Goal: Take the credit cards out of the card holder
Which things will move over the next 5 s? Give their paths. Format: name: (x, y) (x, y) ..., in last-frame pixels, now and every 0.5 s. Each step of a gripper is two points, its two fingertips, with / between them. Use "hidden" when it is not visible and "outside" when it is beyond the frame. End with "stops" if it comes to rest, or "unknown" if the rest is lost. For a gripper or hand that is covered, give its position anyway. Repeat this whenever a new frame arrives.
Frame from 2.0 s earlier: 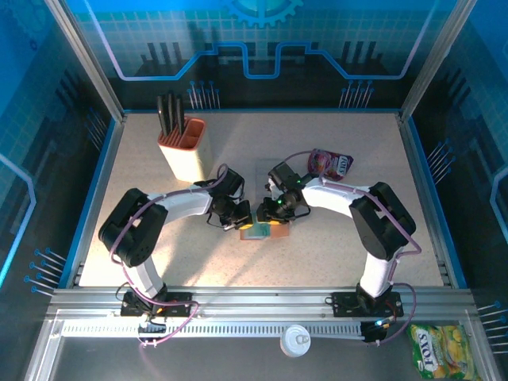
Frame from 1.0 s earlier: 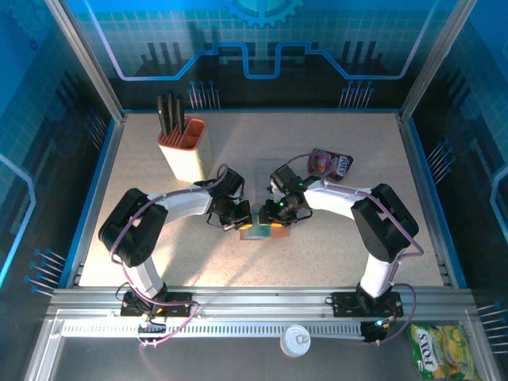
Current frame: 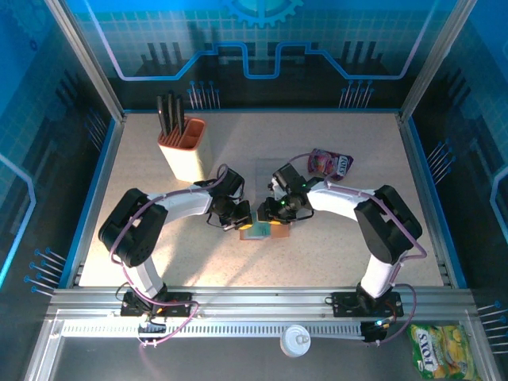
green credit card: (261, 223) (261, 223) (262, 223) (262, 223) (260, 223) (265, 218) (270, 213) (272, 204) (274, 191) (270, 178) (272, 185)
robot's left gripper: (250, 226)/(250, 226) (250, 221)/(250, 221) (252, 225)/(252, 225) (252, 225)/(252, 225) (252, 225)/(252, 225) (252, 225)/(252, 225) (252, 223)/(252, 223) (250, 217)/(250, 217) (247, 217)/(247, 217) (244, 214)/(244, 214) (241, 216)/(241, 216)
robot's right gripper: (260, 220)/(269, 222) (262, 220)/(271, 221) (262, 222)/(271, 223) (263, 223)/(269, 224) (265, 223)/(268, 224) (270, 220)/(272, 220) (276, 215)/(276, 215) (281, 205)/(282, 205) (279, 192)/(279, 192) (272, 175)/(272, 174) (273, 183)/(273, 183)

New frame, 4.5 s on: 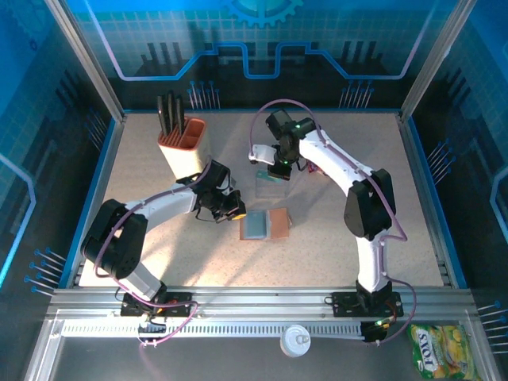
green credit card: (270, 178) (272, 185) stops
robot's left gripper: (244, 214)/(244, 214) (241, 216)/(241, 216) (240, 217)/(241, 217) (239, 218)/(239, 218) (238, 220)/(238, 219) (237, 222)/(237, 221) (242, 222)/(243, 222) stops
robot's right gripper: (272, 175)/(272, 174) (273, 183)/(273, 182) (274, 188)/(274, 187) (273, 182)/(274, 177) (274, 179)/(274, 179) (271, 181)/(271, 177) (268, 184)/(269, 178) (260, 196)/(266, 191) (255, 205)/(262, 205) (253, 215)/(261, 216) (250, 219)/(259, 220)

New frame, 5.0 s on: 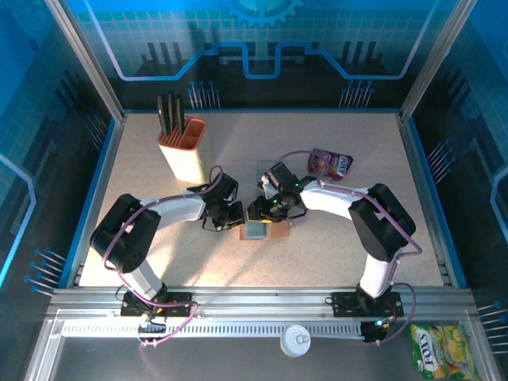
robot's left gripper: (241, 224)/(242, 224) (241, 224)/(242, 224) (241, 224)/(242, 224) (241, 224)/(241, 224) (245, 216)/(247, 215) (249, 220)/(252, 219) (252, 220)/(253, 219) (253, 220)/(255, 219) (254, 221)/(257, 219) (268, 218)/(271, 216) (273, 220)/(280, 216)
robot's right gripper: (250, 219)/(259, 220) (252, 223)/(262, 224) (254, 223)/(264, 224) (256, 225)/(266, 226) (257, 227)/(267, 228) (258, 227)/(267, 228) (258, 227)/(268, 228) (260, 226)/(270, 227) (264, 219)/(273, 220) (275, 218)/(285, 220) (284, 217)/(293, 219)

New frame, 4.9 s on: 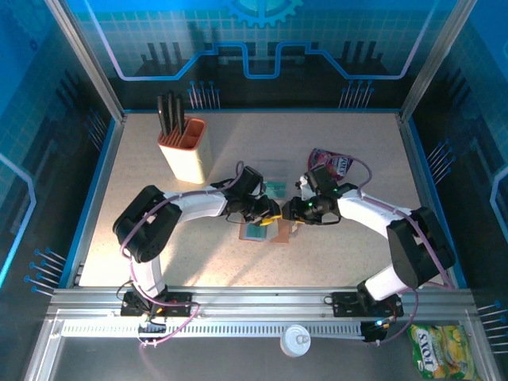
robot's left gripper: (273, 221)/(279, 217) (272, 218)/(281, 212) (272, 211)/(281, 205) (254, 216)/(262, 210) (245, 221)/(252, 214) (245, 226)/(252, 219) (246, 227)/(253, 221) (250, 228)/(255, 224) (251, 225)/(255, 222) stops
robot's right gripper: (283, 217)/(293, 219) (284, 212)/(294, 214) (284, 205)/(294, 207) (266, 210)/(276, 211) (256, 214)/(266, 216) (255, 215)/(265, 217) (257, 219)/(266, 221) (257, 221)/(267, 222) stops

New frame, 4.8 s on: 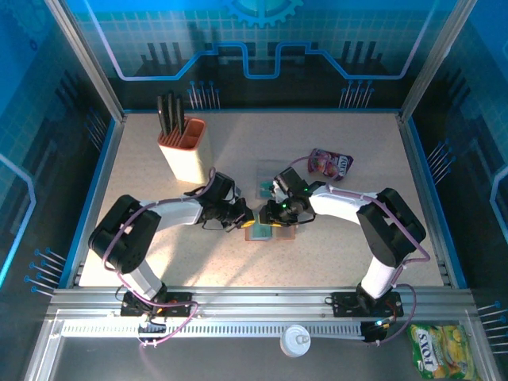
robot's left gripper: (254, 222)/(254, 221) (253, 226)/(253, 226) (252, 226)/(252, 226) (250, 225)/(250, 225) (243, 225)/(243, 225) (244, 226)/(244, 226) (240, 228)/(240, 228) (243, 216)/(243, 216) (253, 224)/(254, 224) (251, 228)/(251, 228) (251, 228)/(251, 228)

